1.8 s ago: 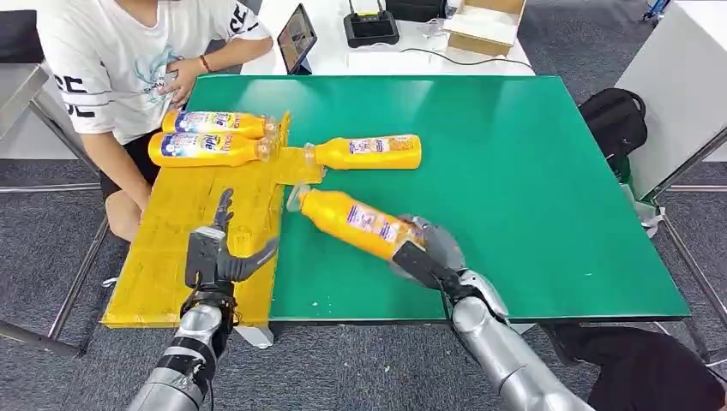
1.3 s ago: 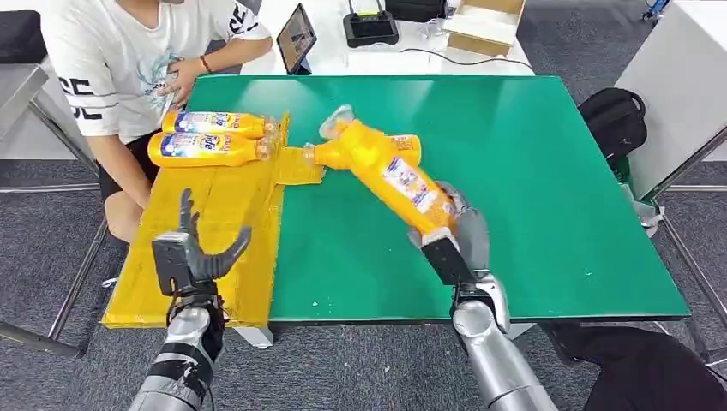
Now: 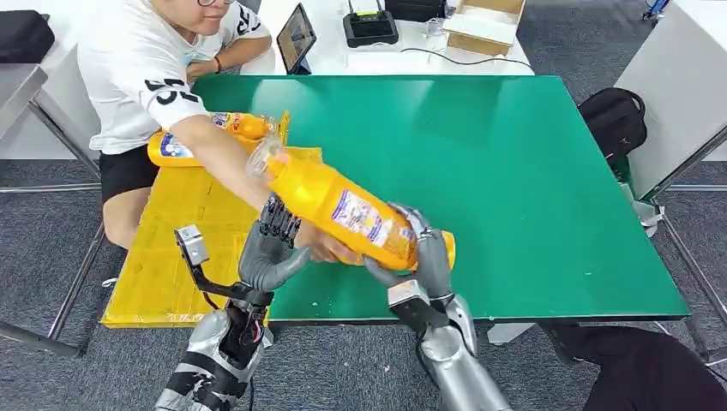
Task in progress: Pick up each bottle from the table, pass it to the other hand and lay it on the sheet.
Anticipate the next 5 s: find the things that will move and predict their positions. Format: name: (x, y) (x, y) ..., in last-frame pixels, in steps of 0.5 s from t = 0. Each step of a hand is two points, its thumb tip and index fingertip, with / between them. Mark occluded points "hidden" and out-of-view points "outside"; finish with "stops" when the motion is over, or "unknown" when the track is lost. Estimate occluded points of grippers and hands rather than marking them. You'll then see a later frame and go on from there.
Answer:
orange detergent bottle: (338, 210) (311, 221) (290, 229) (280, 233) (269, 238) (250, 218) (228, 193) (205, 171) (196, 173) (202, 202) (198, 223)
white handheld controller: hidden hidden hidden hidden hidden hidden hidden hidden (649, 359) (613, 366) (596, 373)
left robot hand: (309, 251)/(279, 196) (310, 252)/(292, 186) (309, 252)/(297, 184) (304, 251)/(291, 197) (300, 251)/(285, 210) (286, 229)/(265, 194) (270, 201)/(241, 171) (245, 180)/(199, 155) (222, 189)/(177, 156) (219, 217)/(199, 176) (215, 235)/(201, 198)
right robot hand: (366, 260)/(393, 204) (341, 270)/(363, 214) (322, 278)/(341, 222) (314, 282)/(331, 225) (305, 286)/(320, 229) (304, 287)/(318, 224) (304, 287)/(317, 218) (322, 276)/(329, 206) (365, 254)/(370, 178) (386, 247)/(398, 161) (388, 246)/(398, 160)
human hand (person in white shirt) on the left: (348, 238)/(361, 261) (200, 123)/(201, 127) (118, 75)/(111, 71) (134, 125)/(128, 133) (150, 175)/(144, 194) (153, 186)/(147, 208) (153, 187)/(145, 209) (151, 187)/(143, 210) (150, 186)/(141, 209) (154, 183)/(144, 206) (156, 183)/(147, 204)
human hand (person in white shirt) on the right: (185, 68)/(182, 82) (178, 57)/(164, 71) (177, 55)/(162, 67) (185, 64)/(185, 71) (193, 73)/(208, 76) (194, 76)/(211, 78) (193, 77)/(209, 78) (195, 77)/(209, 78) (199, 76)/(212, 77) stops
human hand (person in black trousers) on the right: outside outside outside outside outside outside outside outside (671, 345)/(633, 330) (630, 349)/(595, 336) (612, 356)/(576, 343)

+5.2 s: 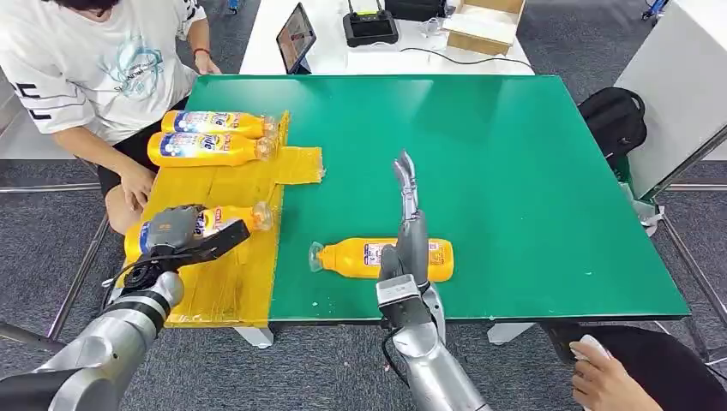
orange detergent bottle: (195, 230) (195, 230) (196, 230) (198, 230) (200, 229) (203, 214) (204, 176) stops
orange detergent bottle: (384, 259) (384, 259) (384, 259) (384, 259) (384, 259) (384, 259) (384, 259) (384, 258) (384, 257) (384, 241) (381, 237)
left robot hand: (212, 241)/(201, 205) (212, 241)/(203, 205) (211, 225)/(197, 192) (208, 199)/(185, 170) (204, 173)/(174, 149) (198, 194)/(130, 162) (218, 218)/(144, 176) (226, 220)/(156, 177) (227, 220)/(157, 175) (245, 221)/(184, 177) (245, 221)/(184, 177)
right robot hand: (387, 246)/(396, 160) (382, 247)/(390, 163) (371, 249)/(384, 167) (355, 251)/(379, 172) (340, 253)/(374, 177) (352, 257)/(378, 192) (381, 274)/(395, 223) (378, 272)/(394, 221) (377, 271)/(392, 220) (406, 270)/(401, 212) (403, 269)/(399, 214)
human hand (person in white shirt) on the left: (156, 184)/(148, 204) (155, 185)/(148, 207) (148, 171)/(144, 191) (138, 147)/(139, 162) (128, 123)/(133, 134) (170, 196)/(140, 237) (168, 157)/(151, 188) (140, 220)/(129, 243) (141, 223)/(134, 244) (151, 209)/(143, 227) (154, 198)/(148, 215)
human hand (person in white shirt) on the right: (201, 74)/(214, 77) (203, 73)/(215, 77) (210, 66)/(222, 71) (221, 56)/(232, 60) (231, 45)/(242, 50) (233, 57)/(242, 61) (226, 56)/(235, 62) (198, 70)/(218, 75) (200, 78)/(218, 75) (198, 79)/(216, 78) (197, 81)/(214, 80)
human hand (person in black trousers) on the right: (610, 358)/(571, 344) (618, 354)/(575, 344) (644, 356)/(606, 352) (682, 364)/(655, 366) (720, 371)/(703, 380) (725, 388)/(713, 396) (725, 392)/(712, 399) (725, 392)/(713, 399) (721, 379)/(705, 391) (725, 366)/(716, 384) (725, 365)/(716, 382)

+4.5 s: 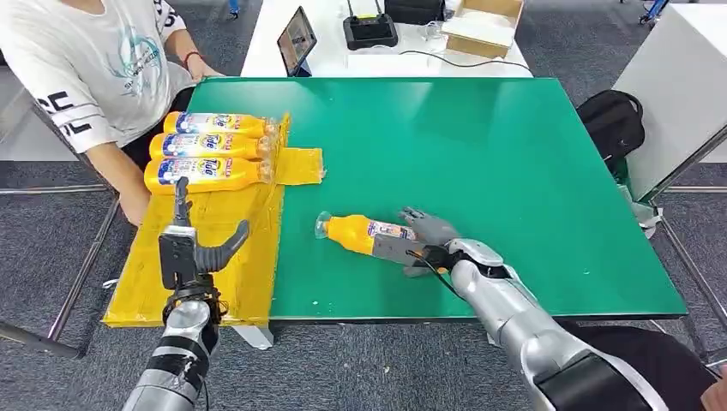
orange detergent bottle: (384, 241) (381, 237) (378, 234) (382, 224) (411, 187) (426, 168) (384, 183) (325, 209) (299, 228) (288, 236) (283, 237)
left robot hand: (245, 221)/(184, 177) (245, 221)/(184, 177) (245, 221)/(184, 177) (249, 221)/(191, 177) (269, 226)/(224, 177) (289, 228)/(253, 173) (310, 243)/(280, 176) (331, 255)/(308, 181) (330, 257)/(313, 181) (322, 255)/(303, 193) (316, 251)/(296, 211)
right robot hand: (406, 270)/(401, 212) (403, 269)/(399, 214) (400, 267)/(397, 216) (398, 260)/(402, 212) (402, 230)/(436, 185) (403, 216)/(453, 169) (376, 231)/(412, 179) (337, 259)/(353, 199) (318, 280)/(325, 216) (307, 284)/(314, 223) (302, 284)/(308, 221)
human hand (person in white shirt) on the left: (151, 209)/(143, 227) (154, 198)/(148, 215) (158, 188)/(152, 203) (160, 179)/(156, 193) outside outside outside outside outside outside outside

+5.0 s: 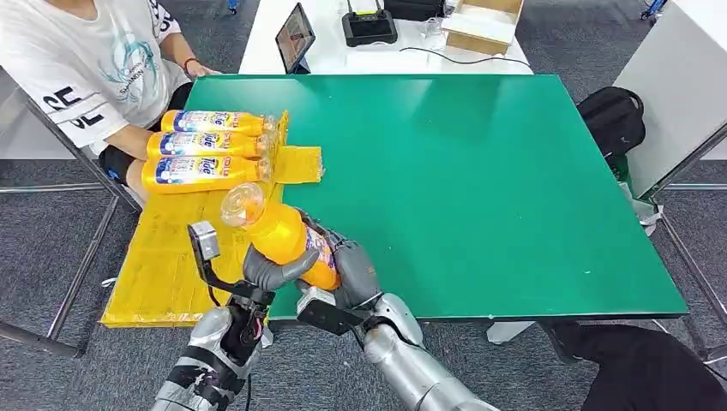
orange detergent bottle: (283, 237) (251, 216) (219, 194) (208, 187) (195, 213) (195, 224) (193, 237) (198, 232) stops
white handheld controller: hidden hidden hidden (652, 379) (613, 379) (592, 382) (593, 383) (601, 380) (641, 375) hidden hidden
left robot hand: (316, 251)/(296, 211) (287, 227)/(252, 197) (259, 203)/(208, 182) (227, 216)/(195, 166) (221, 234)/(215, 184) (220, 242)/(214, 196) (219, 246)/(214, 208) (232, 250)/(215, 194) (232, 242)/(215, 193) (214, 230)/(173, 186) (197, 218)/(132, 179)
right robot hand: (302, 284)/(308, 221) (309, 276)/(310, 213) (315, 267)/(312, 204) (349, 252)/(346, 177) (378, 251)/(391, 153) (378, 251)/(391, 153) (368, 252)/(375, 158) (320, 253)/(366, 163) (314, 250)/(362, 167) (328, 259)/(383, 183) (342, 269)/(403, 199)
human hand (person in white shirt) on the right: (197, 77)/(214, 76) (198, 77)/(214, 76) (199, 77)/(214, 76) (200, 77)/(215, 76) (199, 77)/(215, 76) (198, 78)/(214, 76) (198, 78)/(212, 77) (201, 78)/(211, 77) (201, 78)/(211, 77) (226, 75)/(237, 69) (250, 72)/(263, 61)
human hand (person in black trousers) on the right: outside outside outside (674, 370)/(635, 355) (632, 365)/(597, 352) (608, 366)/(574, 355) (609, 363)/(568, 358) (619, 363)/(576, 359) (662, 366)/(613, 349) outside outside

